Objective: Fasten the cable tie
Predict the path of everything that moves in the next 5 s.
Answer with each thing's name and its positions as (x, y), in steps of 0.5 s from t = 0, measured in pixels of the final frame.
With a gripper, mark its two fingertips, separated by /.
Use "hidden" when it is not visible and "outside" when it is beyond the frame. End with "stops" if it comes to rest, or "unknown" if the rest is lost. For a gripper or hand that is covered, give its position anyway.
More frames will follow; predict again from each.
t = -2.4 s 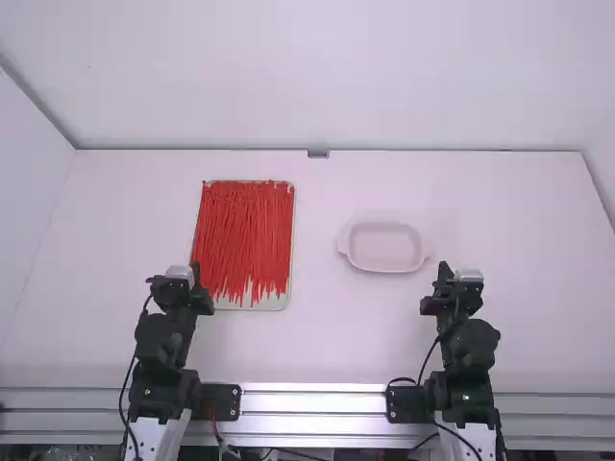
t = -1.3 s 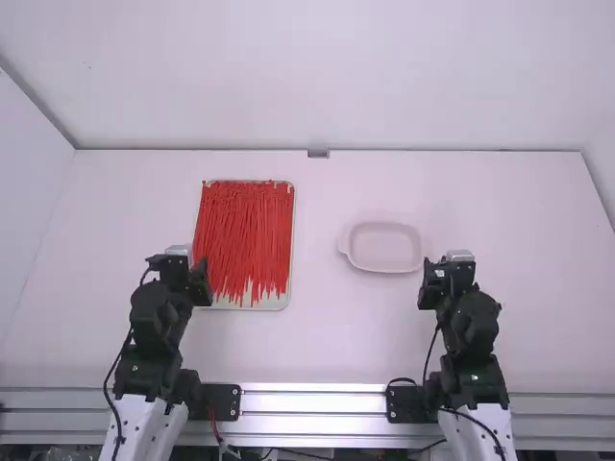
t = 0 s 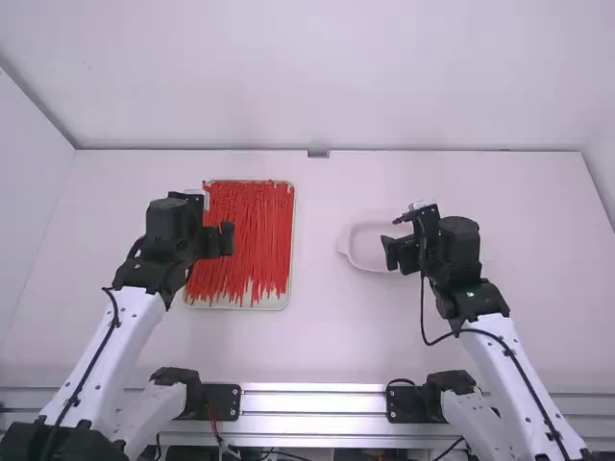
robot's left gripper: (194, 228)/(233, 228) (194, 227)/(235, 226) (194, 227)/(235, 226) (199, 213)/(239, 212) (207, 190)/(245, 189) (216, 188)/(252, 187) (225, 192)/(255, 191) (228, 188)/(250, 187) (228, 181)/(251, 180) (231, 190)/(252, 188) (233, 194)/(252, 192)
robot's right gripper: (382, 237)/(421, 225) (377, 237)/(417, 223) (377, 237)/(417, 223) (367, 240)/(406, 224) (364, 238)/(403, 223) (359, 238)/(397, 222) (354, 236)/(391, 219) (341, 229)/(371, 211) (338, 229)/(366, 212) stops

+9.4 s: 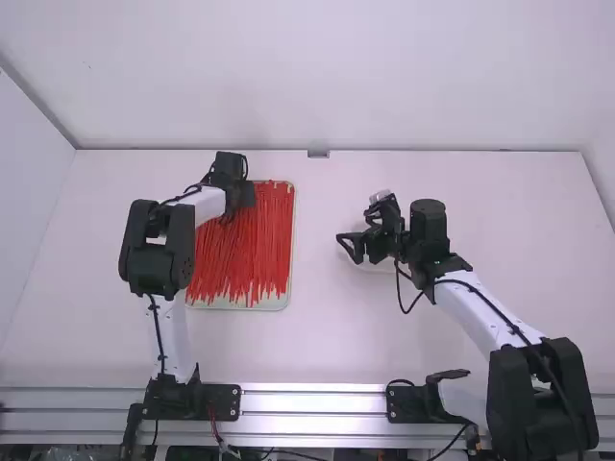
red cable tie: (233, 243) (233, 243) (232, 236) (234, 233) (236, 230) (254, 225) (290, 218) (304, 214) (310, 215) (317, 216) (337, 211)
robot's left gripper: (241, 194)/(243, 194) (241, 195)/(242, 195) (229, 169)/(230, 169) (215, 142)/(216, 142) (227, 162)/(228, 162) (256, 167)/(257, 167) (292, 163)/(293, 163) (307, 158)/(308, 159) (322, 162)/(323, 163) (322, 162)/(323, 163) (309, 156)/(331, 171)
robot's right gripper: (338, 236)/(365, 219) (337, 237)/(364, 220) (337, 237)/(364, 220) (337, 237)/(364, 220) (330, 240)/(353, 219) (324, 226)/(341, 202) (302, 224)/(322, 200) (299, 213)/(324, 191) (304, 206)/(320, 193) (312, 199)/(312, 199) (332, 193)/(332, 193)

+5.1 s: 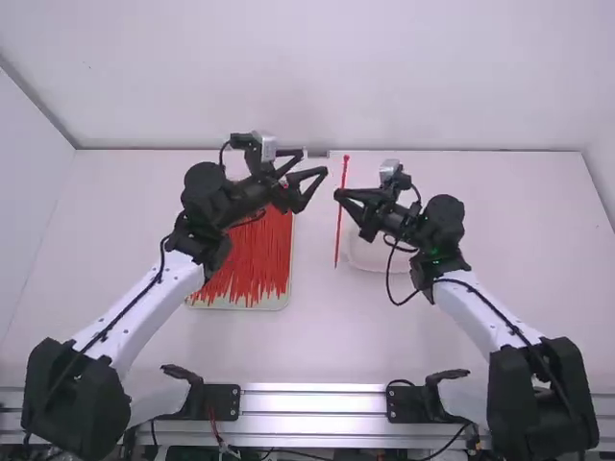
red cable tie: (341, 210) (349, 212) (341, 213) (335, 214) (334, 213) (334, 212) (333, 211) (332, 210) (323, 202) (310, 188) (314, 180)
robot's left gripper: (303, 153)/(326, 170) (293, 141)/(303, 176) (326, 155)/(321, 192) (337, 169)/(333, 189) (336, 173)/(334, 181) (338, 172)/(337, 178) (339, 175)/(338, 176) (339, 170)/(339, 170) (320, 153)/(320, 153) (306, 126)/(306, 126) (314, 117)/(314, 117)
robot's right gripper: (335, 193)/(335, 193) (344, 197)/(344, 197) (331, 200)/(331, 200) (326, 204)/(326, 204) (327, 202)/(327, 202) (326, 201)/(326, 201) (326, 200)/(326, 200) (325, 207)/(327, 191) (338, 215)/(347, 169) (339, 234)/(343, 181) (343, 251)/(342, 200)

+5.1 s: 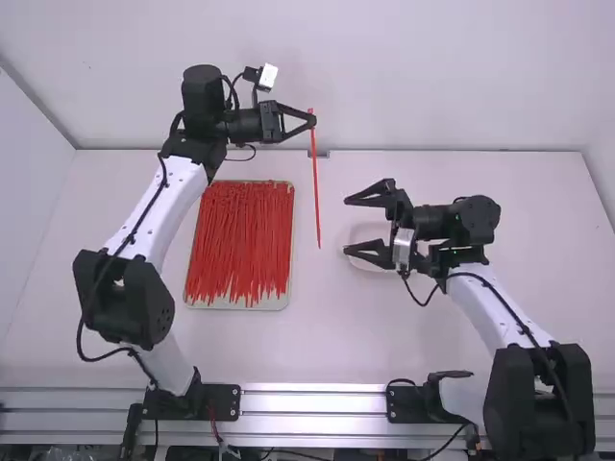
red cable tie: (315, 178) (318, 191) (323, 204) (327, 212) (330, 206) (328, 201) (325, 198) (325, 198) (325, 195) (327, 182) (331, 169)
robot's left gripper: (314, 119)/(314, 119) (317, 129)/(317, 129) (323, 143)/(323, 143) (334, 146)/(334, 146) (333, 142)/(333, 142) (326, 135)/(326, 135) stops
robot's right gripper: (346, 249)/(347, 203) (345, 246)/(349, 211) (334, 248)/(337, 223) (322, 246)/(324, 231) (323, 242)/(324, 233) (324, 240)/(325, 236) (323, 239)/(323, 239) (323, 238)/(323, 238) (323, 237)/(323, 237) (324, 218)/(324, 218) (330, 197)/(330, 197)

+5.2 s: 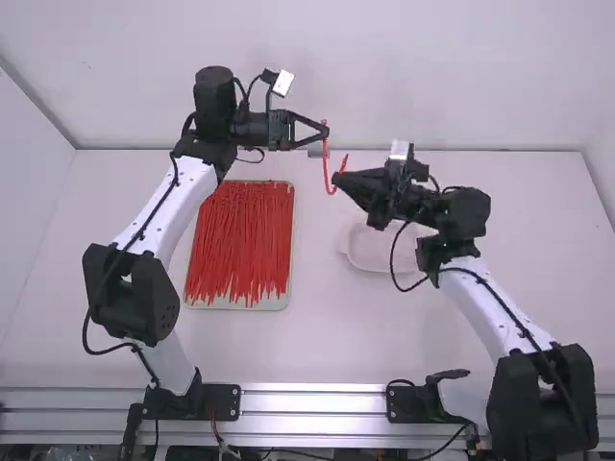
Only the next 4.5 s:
red cable tie: (332, 164) (330, 155) (327, 152) (325, 155) (325, 158) (327, 158) stops
robot's right gripper: (334, 177)/(334, 177) (329, 156)/(329, 156) (319, 166)/(319, 166) (313, 171)/(313, 171) (319, 167)/(319, 167) (319, 164)/(319, 164) (320, 165)/(320, 165) (320, 165)/(320, 165) (325, 163)/(325, 163) (320, 166)/(320, 166)

